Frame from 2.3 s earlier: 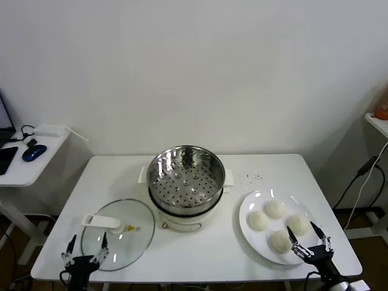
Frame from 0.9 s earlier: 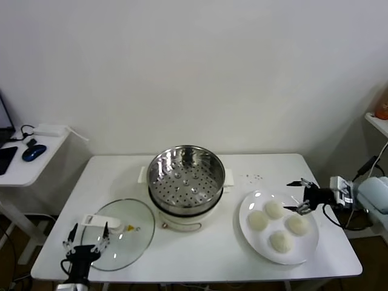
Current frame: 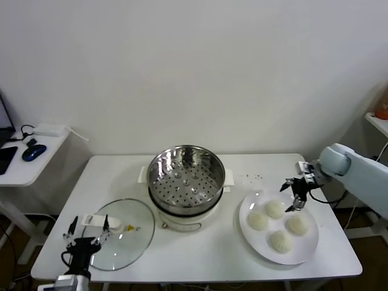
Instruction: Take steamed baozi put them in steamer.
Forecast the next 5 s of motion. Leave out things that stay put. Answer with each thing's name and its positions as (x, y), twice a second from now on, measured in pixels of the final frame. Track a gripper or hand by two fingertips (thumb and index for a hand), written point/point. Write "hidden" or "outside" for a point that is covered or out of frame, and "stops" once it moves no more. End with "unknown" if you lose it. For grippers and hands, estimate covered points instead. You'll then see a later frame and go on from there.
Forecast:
white baozi: (275, 209) (275, 209) (275, 209) (274, 208) (274, 206) (272, 195) (256, 168) (227, 152) (202, 152) (190, 159) (190, 163)
robot's right gripper: (280, 192)/(284, 212) (275, 198)/(280, 217) (273, 199)/(278, 218) (273, 200)/(277, 217) (273, 200)/(277, 215) (269, 182)/(275, 198) (243, 152)/(256, 167) (210, 143)/(227, 151) (185, 151)/(203, 155) (181, 157)/(200, 159) (181, 161)/(199, 163)

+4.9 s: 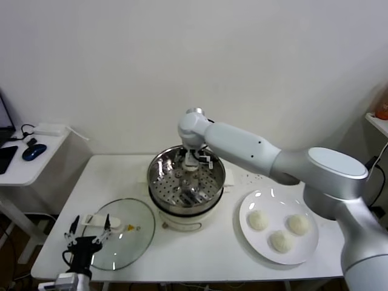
white baozi: (258, 220) (258, 220) (258, 220) (258, 220) (258, 220) (258, 220) (258, 220) (258, 220) (258, 220) (258, 219) (241, 198)
robot's right gripper: (181, 161)/(199, 163) (178, 164)/(199, 165) (181, 157)/(203, 159) (214, 145)/(234, 159) (256, 166)/(266, 188) (269, 197)/(276, 219) (261, 206)/(266, 228) (256, 208)/(261, 229) (256, 210)/(260, 228) (257, 210)/(260, 227) (257, 195)/(260, 211)

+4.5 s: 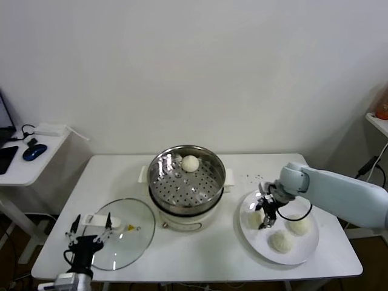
white baozi: (258, 219) (241, 198) (224, 177) (204, 161) (178, 169) (169, 177) stops
human hand: outside outside outside outside outside outside (29, 145)/(37, 152) (34, 144)/(43, 152) (34, 143)/(44, 152) (22, 142)/(29, 152) (2, 144)/(5, 151)
robot's right gripper: (257, 210)/(260, 227) (257, 195)/(260, 211) (235, 160)/(237, 178) (197, 153)/(199, 171) (174, 163)/(176, 180) (168, 171)/(169, 187) (166, 170)/(167, 188) (172, 164)/(174, 184) (209, 160)/(216, 181) (258, 184)/(267, 208) (278, 213)/(288, 237)

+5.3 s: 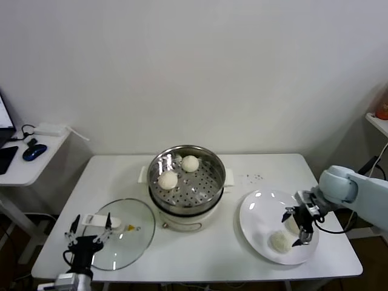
white baozi: (281, 241) (281, 241) (281, 241) (281, 241) (282, 240) (278, 230) (260, 201) (228, 180) (202, 175) (189, 190) (183, 196)
human hand: outside (13, 155)/(28, 155) (32, 144)/(44, 144) (25, 145)/(39, 144) stops
robot's right gripper: (284, 222)/(293, 246) (282, 227)/(291, 250) (277, 228)/(286, 251) (278, 230)/(286, 251) (279, 231)/(286, 251) (275, 222)/(283, 241) (251, 186)/(267, 202) (216, 168)/(237, 175) (186, 173)/(207, 173) (174, 188)/(194, 186) (172, 199)/(192, 196)

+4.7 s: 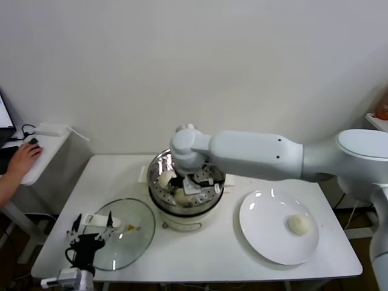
robot's left gripper: (81, 211)/(110, 208) (81, 211)/(110, 209) (81, 211)/(110, 209) (82, 211)/(111, 208) (85, 207)/(114, 205) (91, 205)/(120, 204) (91, 205)/(119, 203) (89, 208)/(118, 206) stops
robot's right gripper: (173, 193)/(194, 191) (171, 200)/(192, 198) (169, 198)/(193, 196) (172, 184)/(197, 185) (209, 163)/(232, 175) (260, 166)/(273, 187) (293, 192)/(301, 215) (302, 207)/(310, 230) (297, 211)/(303, 233) stops

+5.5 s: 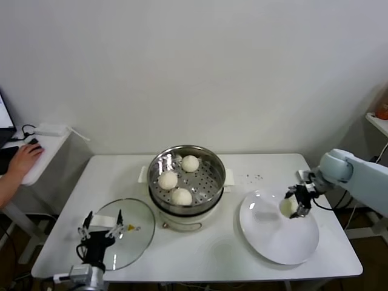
white baozi: (289, 207) (261, 175) (230, 162) (210, 168) (205, 174) (201, 178) stops
robot's right gripper: (286, 200)/(291, 218) (260, 164)/(265, 182) (228, 151)/(233, 169) (205, 161)/(211, 178) (203, 166)/(207, 183) (200, 170)/(204, 187) (200, 170)/(204, 189) (201, 166)/(205, 186) (211, 156)/(214, 176) (228, 147)/(225, 169) (242, 141)/(230, 161)

